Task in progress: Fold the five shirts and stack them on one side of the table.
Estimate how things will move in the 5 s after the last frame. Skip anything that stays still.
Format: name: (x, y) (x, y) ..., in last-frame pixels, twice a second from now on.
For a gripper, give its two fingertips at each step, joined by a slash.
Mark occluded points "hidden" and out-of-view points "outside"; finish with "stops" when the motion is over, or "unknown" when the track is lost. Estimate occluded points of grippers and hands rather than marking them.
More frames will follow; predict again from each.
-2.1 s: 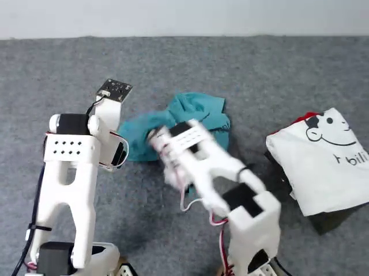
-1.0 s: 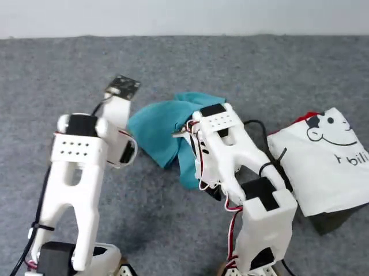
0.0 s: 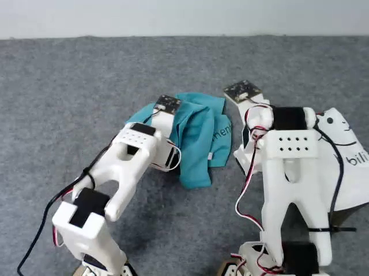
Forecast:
teal T-shirt: (183, 135) (183, 135) (177, 133) (175, 133) (175, 133) (175, 133) (175, 128) (167, 129) (160, 153) (163, 191) (158, 195)
left gripper: (172, 163)/(157, 156) (165, 161)/(160, 159) (119, 147)/(115, 146) (120, 151)/(115, 150) (120, 151)/(115, 150) (119, 149)/(115, 149) (100, 123)/(95, 123) (53, 94)/(46, 94) (10, 114)/(5, 113) (0, 156)/(0, 156) outside
right gripper: (248, 177)/(266, 170) (239, 189)/(257, 179) (232, 193)/(250, 183) (206, 195)/(221, 184) (197, 189)/(210, 178) (201, 182)/(205, 180) (243, 144)/(249, 142) (276, 122)/(283, 121) (305, 126)/(313, 124) (333, 135)/(342, 134) (328, 132)/(336, 131)

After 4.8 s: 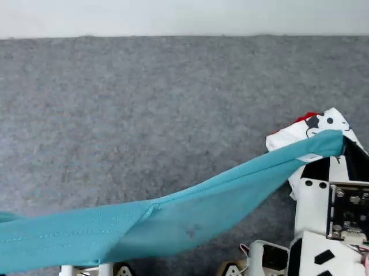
teal T-shirt: (157, 214) (159, 167) (161, 152) (164, 138) (168, 131) (169, 132) (165, 146) (161, 159) (156, 163) (150, 161) (145, 166)
left gripper: outside (8, 112)/(0, 112) (31, 79)/(23, 78) (54, 46)/(46, 45) (77, 49)/(71, 49) (84, 53)/(78, 53) (86, 88)/(81, 88) (89, 124)/(84, 124) (57, 138)/(53, 138) (0, 137)/(0, 137) (0, 125)/(0, 125)
right gripper: (334, 142)/(342, 141) (319, 118)/(327, 117) (291, 94)/(298, 93) (264, 70)/(270, 70) (258, 55)/(264, 55) (245, 60)/(250, 59) (247, 90)/(253, 89) (250, 119)/(255, 118) (270, 121)/(277, 119) (303, 103)/(311, 102) (294, 105)/(302, 104)

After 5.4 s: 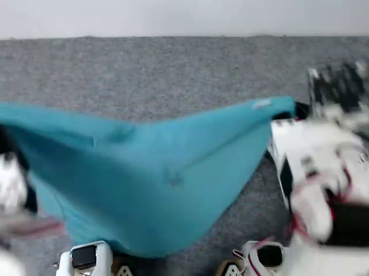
teal T-shirt: (141, 170) (141, 132) (148, 125) (151, 138) (154, 151) (152, 160) (152, 164) (151, 166) stops
left gripper: (0, 116)/(0, 116) (33, 45)/(26, 44) (55, 43)/(49, 43) (65, 78)/(59, 78) (74, 112)/(68, 112) (72, 120)/(66, 120) (77, 148)/(71, 148) (80, 167)/(75, 167) (83, 186)/(78, 185) (85, 201)/(80, 200) (85, 215)/(81, 213)
right gripper: (287, 107)/(295, 106) (250, 66)/(257, 64) (234, 53)/(239, 52) (235, 65)/(240, 64) (236, 77)/(242, 76) (238, 130)/(242, 129) (239, 153)/(243, 152) (240, 161)/(244, 160) (241, 170)/(245, 169) (242, 172)/(247, 171) (244, 172)/(248, 172)

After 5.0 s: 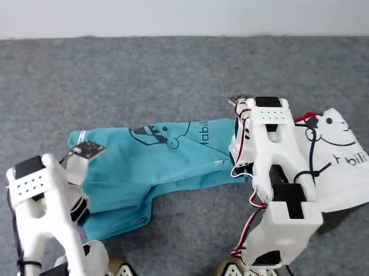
left gripper: (85, 215)/(81, 213) (89, 219)/(84, 218) (92, 224)/(87, 222) (92, 216)/(85, 213) (91, 200)/(81, 196) (91, 186)/(78, 182) (97, 182)/(84, 178) (103, 177)/(90, 174) (102, 194)/(89, 189) (99, 190)/(87, 185) (98, 166)/(85, 162)
right gripper: (244, 172)/(248, 172) (244, 173)/(249, 173) (243, 174)/(249, 173) (242, 165)/(250, 164) (239, 150)/(250, 149) (237, 137)/(250, 135) (232, 130)/(245, 128) (228, 124)/(240, 122) (229, 137)/(241, 134) (229, 144)/(241, 141) (228, 145)/(240, 143)

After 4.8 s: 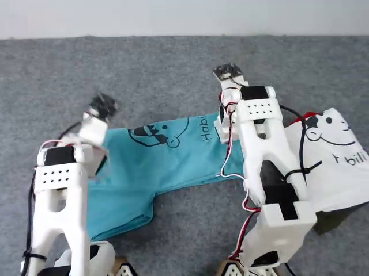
teal T-shirt: (150, 167) (150, 167) (150, 167) (150, 167) (150, 167) (150, 167) (150, 167) (151, 166) (153, 165) (160, 161) (168, 156)
left gripper: (97, 170)/(85, 164) (94, 185)/(82, 179) (94, 215)/(83, 207) (95, 227)/(85, 219) (96, 230)/(86, 222) (93, 217)/(82, 209) (93, 158)/(80, 154) (95, 142)/(81, 140) (96, 141)/(81, 139) (98, 150)/(84, 147) (104, 170)/(91, 167)
right gripper: (228, 144)/(240, 141) (228, 147)/(240, 144) (229, 147)/(240, 144) (229, 147)/(240, 144) (229, 147)/(240, 144) (227, 149)/(239, 147) (227, 123)/(239, 121) (226, 119)/(235, 117) (228, 119)/(234, 118) (236, 117)/(242, 117) (246, 119)/(252, 119)

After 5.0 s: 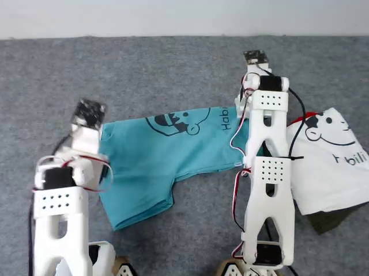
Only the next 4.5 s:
left gripper: (104, 170)/(91, 167) (126, 208)/(114, 202) (127, 217)/(116, 210) (123, 204)/(111, 197) (73, 171)/(60, 170) (20, 175)/(12, 182) (2, 187)/(0, 196) stops
right gripper: (246, 119)/(252, 119) (250, 103)/(261, 104) (256, 102)/(268, 103) (246, 106)/(258, 106) (183, 149)/(195, 143) (130, 207)/(138, 196) (115, 232)/(120, 218) (115, 235)/(120, 220) (118, 233)/(122, 221) (121, 231)/(122, 225)

